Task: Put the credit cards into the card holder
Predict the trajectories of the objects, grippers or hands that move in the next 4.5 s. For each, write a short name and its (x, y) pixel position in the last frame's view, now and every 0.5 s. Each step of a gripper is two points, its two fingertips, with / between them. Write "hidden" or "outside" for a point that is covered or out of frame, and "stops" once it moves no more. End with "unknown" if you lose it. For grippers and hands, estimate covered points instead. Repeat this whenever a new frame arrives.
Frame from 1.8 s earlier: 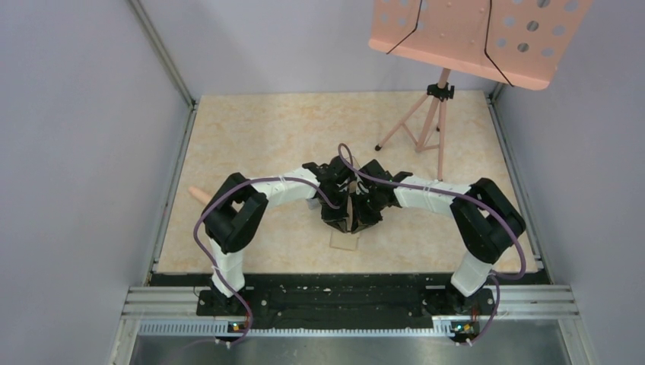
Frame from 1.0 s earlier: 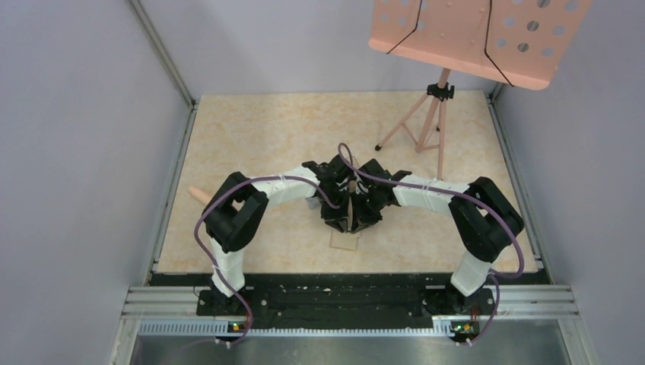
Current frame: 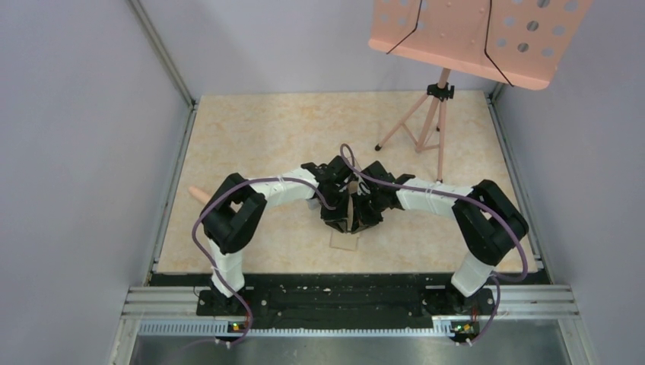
robot's left gripper: (344, 231)/(347, 231) (344, 231)/(348, 230) (344, 229)/(347, 228) (340, 206)/(352, 204) (286, 185)/(301, 175) (232, 191)/(254, 182) (221, 192)/(244, 186) (219, 180)/(246, 176) stops
robot's right gripper: (352, 232)/(352, 232) (352, 232)/(352, 232) (352, 232)/(352, 232) (350, 225)/(350, 225) (380, 194)/(402, 198) (416, 187)/(445, 189) (432, 184)/(461, 188) (434, 174)/(463, 178) stops

